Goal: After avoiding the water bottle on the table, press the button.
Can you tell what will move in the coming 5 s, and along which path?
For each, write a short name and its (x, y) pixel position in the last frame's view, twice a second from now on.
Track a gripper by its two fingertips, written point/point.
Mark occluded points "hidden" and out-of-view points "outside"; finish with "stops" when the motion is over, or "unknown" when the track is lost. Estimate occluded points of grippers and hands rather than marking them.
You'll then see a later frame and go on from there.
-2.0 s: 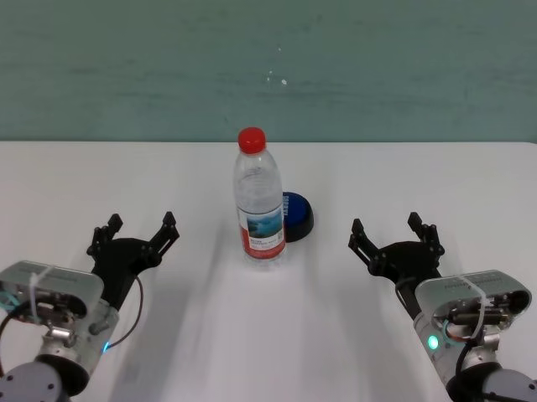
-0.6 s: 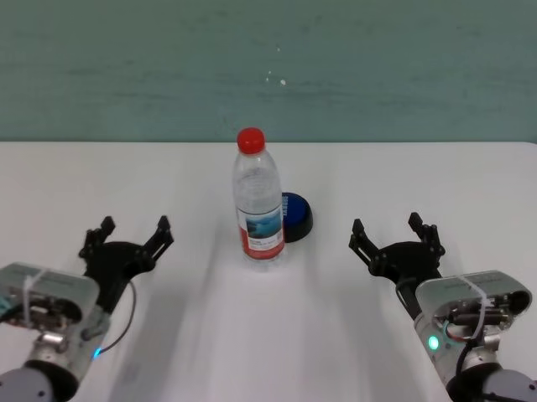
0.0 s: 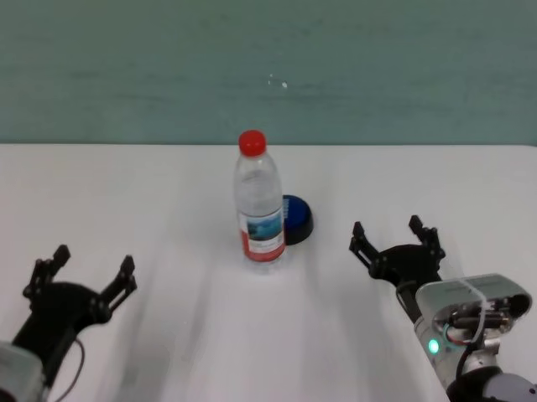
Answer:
left gripper: (65, 248)/(128, 258) (132, 244)/(189, 268) (179, 229)/(231, 257) (185, 236)/(235, 261) (181, 240)/(230, 262) (182, 239)/(231, 262) (171, 240)/(220, 267) (152, 242)/(203, 274) (125, 238)/(177, 273) (64, 208)/(117, 242) (49, 173)/(99, 207)

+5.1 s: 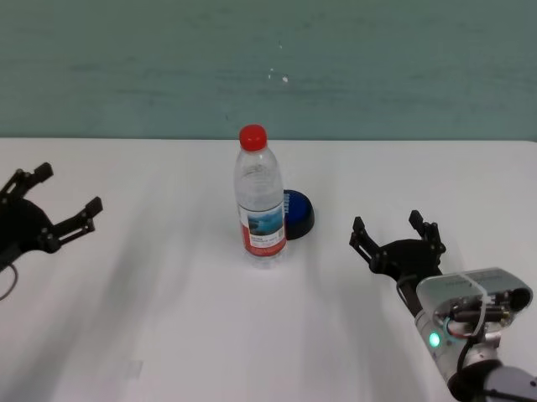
left gripper: (49, 166)/(97, 199) (78, 145)/(123, 176) (133, 130)/(174, 160) (176, 145)/(214, 176) (188, 159)/(225, 190) (184, 162)/(220, 192) (180, 163)/(218, 193) (180, 168)/(216, 198) (178, 158)/(214, 188) (187, 149)/(222, 178) (194, 142)/(230, 172)

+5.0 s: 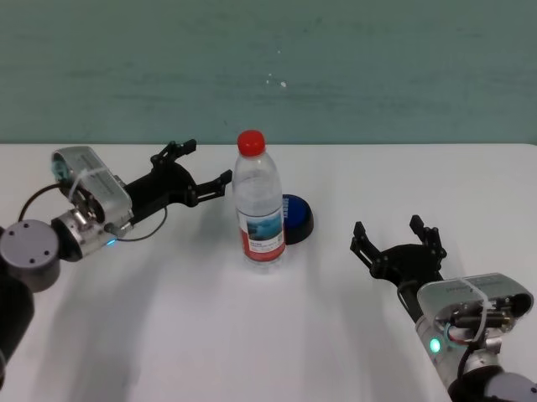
left gripper: (194, 142)/(230, 172) (159, 155)/(199, 185) (126, 174)/(172, 204) (93, 197)/(147, 225) (115, 212)/(171, 240) (174, 222)/(227, 252) (186, 245)/(239, 271) (176, 250)/(229, 274) (171, 252)/(225, 274) stops
right gripper: (359, 224)/(415, 218) (360, 225)/(415, 218) (360, 225)/(415, 219) (359, 225)/(415, 219) (359, 224)/(415, 218) (360, 224)/(415, 218) (359, 223)/(414, 217) (358, 220)/(414, 214) (358, 219)/(414, 213) (356, 220)/(412, 213) (355, 203)/(409, 190)

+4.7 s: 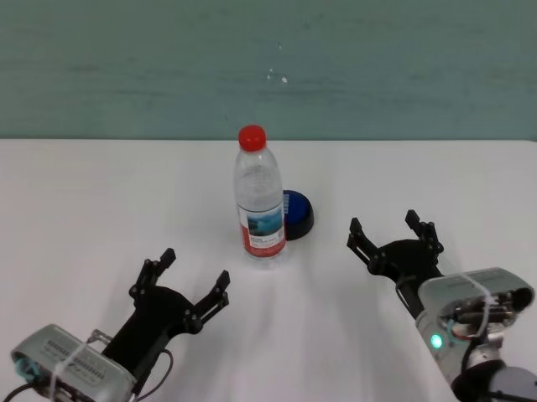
right gripper: (355, 220)/(410, 213) (355, 191)/(409, 175) (348, 215)/(397, 194) (340, 238)/(386, 212) (333, 262)/(375, 231) (360, 238)/(401, 206) (385, 207)/(427, 179) (381, 179)/(420, 155) (369, 158)/(407, 140) (347, 146)/(385, 129) (319, 155)/(356, 136)

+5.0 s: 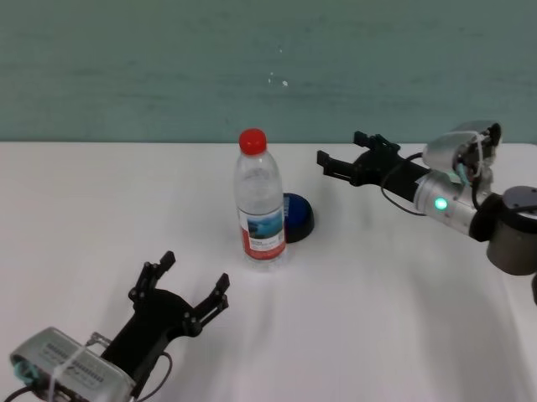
right gripper: (319, 155)/(356, 136) (308, 171)/(344, 152) (305, 183)/(341, 164) (300, 195)/(335, 173) (294, 207)/(328, 182) (292, 209)/(326, 183) (294, 173)/(330, 150) (328, 152)/(367, 131) (360, 160)/(403, 140) (391, 167)/(439, 148) (423, 174)/(476, 157)

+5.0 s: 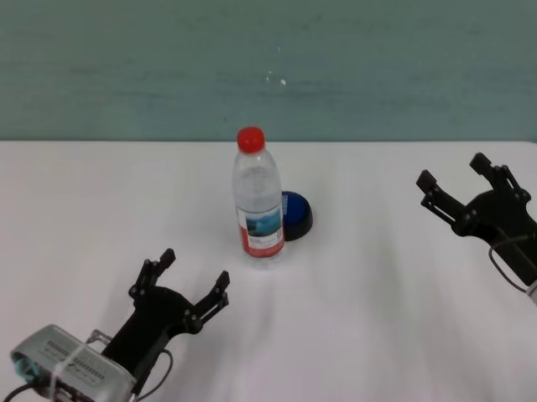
right gripper: (423, 174)/(476, 157) (390, 189)/(440, 167) (361, 205)/(408, 178) (347, 224)/(392, 194) (333, 242)/(376, 210) (332, 253)/(374, 220) (333, 254)/(375, 222) (321, 254)/(362, 221) (308, 250)/(351, 215) (316, 245)/(360, 211) (323, 248)/(366, 215)

